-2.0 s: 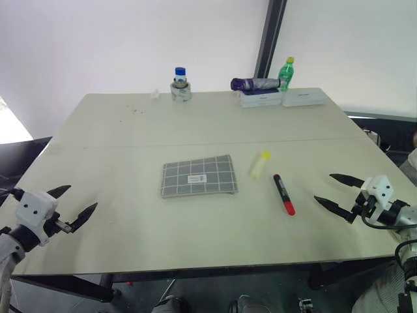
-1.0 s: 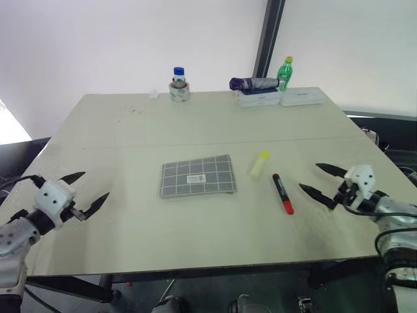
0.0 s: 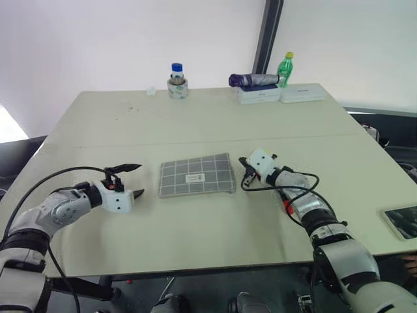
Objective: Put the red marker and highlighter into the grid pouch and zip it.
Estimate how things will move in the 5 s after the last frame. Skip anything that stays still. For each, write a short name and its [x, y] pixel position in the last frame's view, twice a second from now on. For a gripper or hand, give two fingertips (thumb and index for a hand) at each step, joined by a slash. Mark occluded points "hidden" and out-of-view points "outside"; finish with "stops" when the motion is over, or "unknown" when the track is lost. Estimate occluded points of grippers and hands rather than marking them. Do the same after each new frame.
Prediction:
grey grid pouch: [199, 177] [197, 175] [193, 175] [190, 177] [188, 178] [186, 175] [182, 169] [186, 158] [189, 160] [190, 160] [195, 166]
left gripper: [142, 165]/[145, 190] [154, 166]/[154, 190] [167, 170]/[160, 195] [167, 174]/[164, 198] [165, 176]/[163, 199] [163, 182]/[162, 195] [160, 181]/[160, 186] [158, 168]/[160, 171] [160, 168]/[161, 171] [161, 169]/[163, 173] [176, 183]/[178, 186]
right gripper: [238, 160]/[240, 158] [233, 161]/[235, 159] [227, 162]/[228, 160] [224, 163]/[225, 161] [223, 163]/[224, 161] [219, 162]/[223, 157] [209, 161]/[219, 146] [210, 179]/[223, 157] [201, 173]/[219, 162] [214, 168]/[216, 166] [198, 180]/[200, 178]
human hand: [410, 255]/[402, 258] outside outside [414, 261]/[407, 267] [407, 244]/[399, 249] [408, 202]/[401, 208] [415, 209]/[414, 218] outside outside outside outside

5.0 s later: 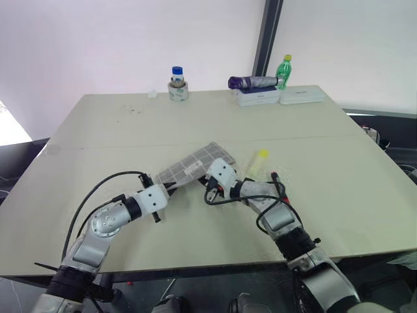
grey grid pouch: [195, 166] [202, 170] [204, 168] [204, 163] [197, 159] [190, 160] [183, 165] [184, 165] [190, 163] [188, 166] [189, 166]
yellow highlighter: [260, 165] [260, 165] [260, 165] [260, 165] [260, 165] hidden [260, 165] [260, 165] [260, 165] [256, 162] [249, 162]
left gripper: [176, 183]/[178, 186] [180, 175]/[183, 180] [182, 175]/[185, 179] [184, 171]/[186, 175] [167, 166]/[170, 170] [161, 168]/[163, 172] [156, 175]/[160, 179] [157, 175]/[160, 179] [162, 173]/[165, 177] stops
right gripper: [198, 180]/[200, 178] [182, 194]/[184, 192] [180, 191]/[182, 188] [176, 199]/[185, 175] [213, 177]/[225, 161] [238, 160]/[255, 152] [254, 167]/[273, 162] [254, 170]/[274, 164] [243, 161]/[264, 156] [247, 163]/[261, 160] [247, 164]/[254, 162]

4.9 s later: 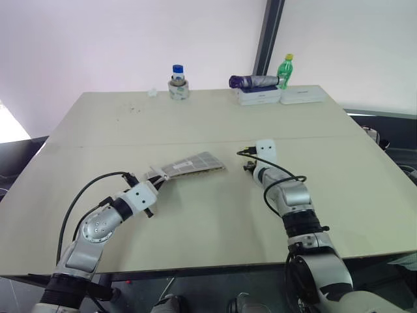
grey grid pouch: [188, 166] [191, 167] [194, 168] [197, 171] [200, 174] [202, 172] [204, 172] [204, 172] [204, 172] [207, 172] [213, 176]
yellow highlighter: [252, 160] [239, 166] [225, 171] [209, 176] [207, 178] hidden hidden hidden hidden hidden hidden
red and black marker: hidden hidden hidden hidden hidden [288, 195] [288, 195] [281, 189] [249, 172] [236, 188] [212, 184]
left gripper: [162, 175]/[165, 179] [167, 177]/[169, 181] [172, 178]/[174, 183] [178, 180]/[180, 185] [180, 179]/[182, 183] [177, 179]/[179, 183] [179, 180]/[181, 184] [180, 178]/[182, 183] [180, 179]/[182, 183] [183, 178]/[184, 183] [189, 181]/[190, 186]
right gripper: [249, 163]/[257, 162] [237, 170]/[243, 165] [225, 177]/[229, 169] [211, 183]/[216, 171] [209, 188]/[220, 163] [236, 191]/[244, 172] [277, 198]/[295, 191] [276, 202]/[285, 197] [257, 187]/[264, 180] [246, 196]/[250, 189] [223, 191]/[227, 180]

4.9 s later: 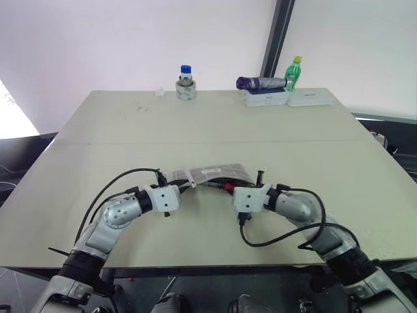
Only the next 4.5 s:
red and black marker: [212, 185] [211, 183] [220, 179] hidden hidden hidden [211, 173] hidden hidden hidden
left gripper: [189, 181]/[190, 186] [190, 181]/[191, 186] [191, 179]/[192, 184] [194, 182]/[195, 187] [197, 185]/[197, 190] [194, 179]/[195, 184] [191, 173]/[192, 178] [189, 174]/[189, 180] [177, 170]/[185, 187] [158, 168]/[175, 193]
right gripper: [224, 190]/[227, 182] [220, 198]/[227, 172] [220, 180]/[229, 151] [204, 180]/[213, 161] [188, 181]/[197, 171] [203, 171]/[207, 168] [220, 167]/[222, 165] [254, 172]/[256, 170] [271, 172]/[277, 170] [272, 176]/[285, 166]

